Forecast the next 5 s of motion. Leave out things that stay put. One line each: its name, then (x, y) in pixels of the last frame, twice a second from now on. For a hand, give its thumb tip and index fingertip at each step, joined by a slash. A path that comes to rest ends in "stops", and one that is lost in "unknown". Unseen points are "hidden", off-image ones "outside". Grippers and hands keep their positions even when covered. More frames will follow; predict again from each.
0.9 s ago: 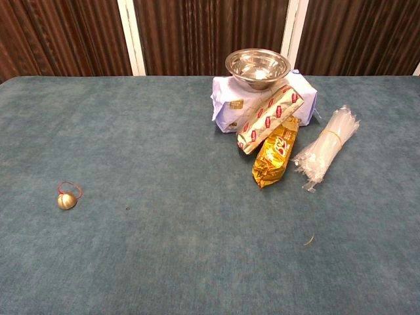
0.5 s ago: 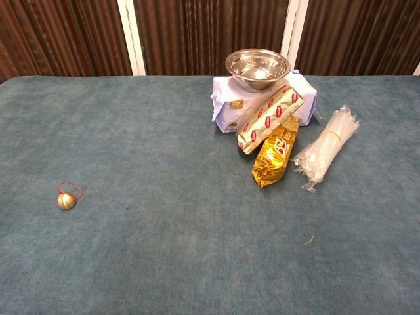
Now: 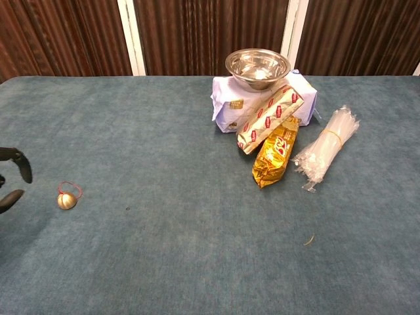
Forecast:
small brass bell with red string: (67, 199) (67, 199) (67, 199) (67, 199) (67, 200) (68, 200) (66, 200) (64, 197) (62, 193) (55, 185) (52, 189)
left robot hand: (22, 192)/(30, 182) (58, 196)/(64, 188) (59, 197)/(65, 189) (61, 197)/(64, 191) (62, 198)/(64, 193) (63, 198)/(64, 193) (61, 197)/(62, 192) (58, 194)/(58, 189) (54, 189)/(55, 184) (48, 179)/(49, 175) (46, 184)/(48, 179)

